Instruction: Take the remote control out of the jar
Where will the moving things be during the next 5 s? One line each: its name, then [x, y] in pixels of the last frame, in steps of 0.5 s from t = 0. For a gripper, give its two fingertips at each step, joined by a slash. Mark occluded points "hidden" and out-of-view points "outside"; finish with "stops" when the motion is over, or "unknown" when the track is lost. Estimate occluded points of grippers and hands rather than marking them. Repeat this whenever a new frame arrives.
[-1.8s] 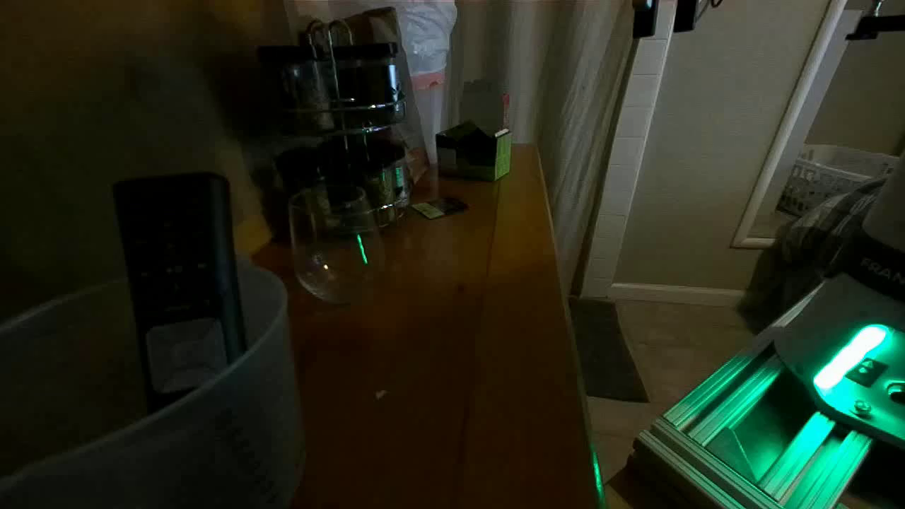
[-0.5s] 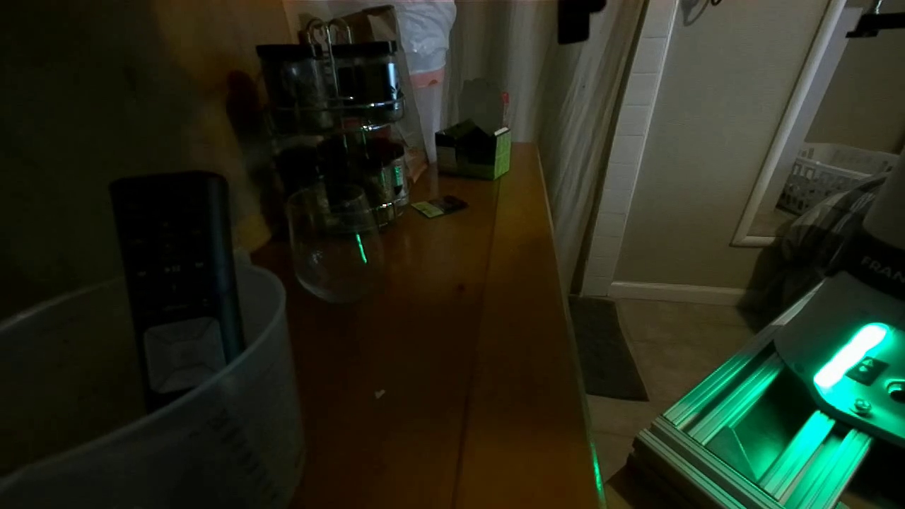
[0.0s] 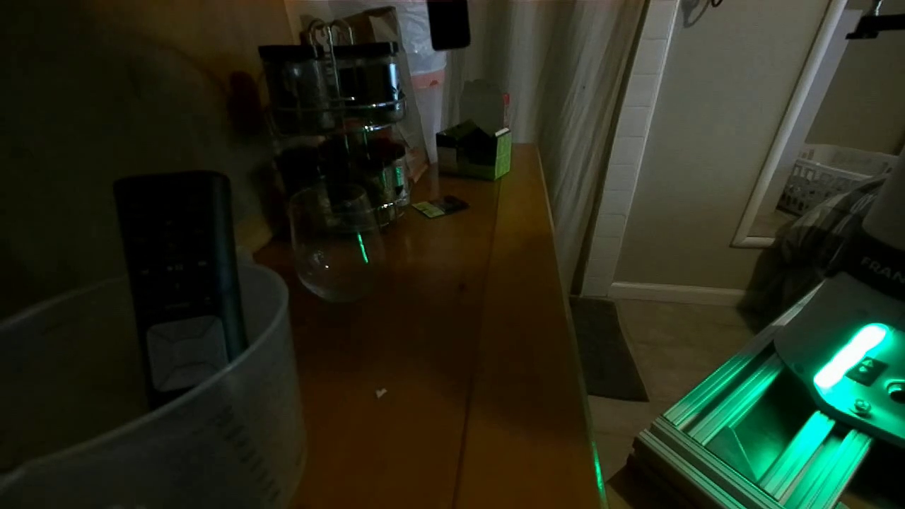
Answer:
gripper: [455, 46]/outside [455, 47]/outside [332, 92]/[145, 56] [276, 81]/[26, 57] [292, 106]/[24, 92] [261, 115]/[5, 92] [289, 136]/[77, 143] [240, 193]/outside [202, 229]/outside [174, 170]/outside [175, 165]/outside

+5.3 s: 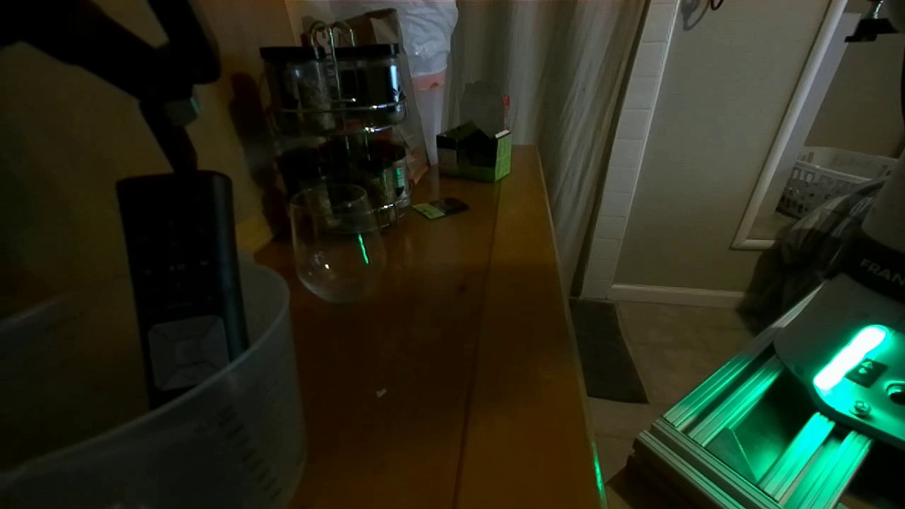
black remote control: [188, 346] [188, 346] [188, 346] [190, 346] [197, 341] [197, 341] [180, 276] [231, 208] [241, 154] [252, 109] [291, 89]
translucent plastic measuring jug: [124, 410] [124, 410] [124, 410] [125, 410] [127, 410] [127, 410] [136, 407] [171, 378] [182, 368] stops
metal fork: hidden hidden hidden hidden hidden hidden [28, 430] [95, 377] [138, 341] stops
gripper: [175, 165]/outside [219, 152]/outside [262, 183]/[29, 227] [280, 198]/[77, 229] [265, 203]/[127, 218] [249, 215]/[149, 226] [242, 148]/[138, 149] [296, 100]/[210, 95] [309, 50]/[222, 39] [334, 9]/outside [391, 23]/outside

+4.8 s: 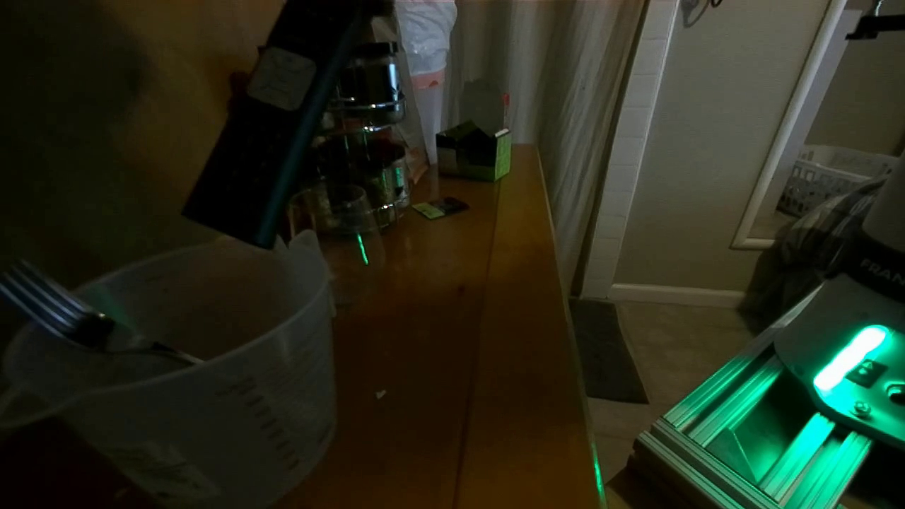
black remote control: [281, 93] [305, 81] [376, 24] [460, 32] [484, 99] [480, 157] [495, 181] [502, 196] [505, 249] [502, 263] [508, 272]
gripper: [375, 13]/outside [395, 15]/outside outside outside [531, 22]/[477, 19] [525, 95]/[472, 90] [534, 112]/[480, 108] [539, 150]/[489, 137] [545, 198]/[497, 186] [548, 216]/[502, 208] [543, 225]/[499, 221]

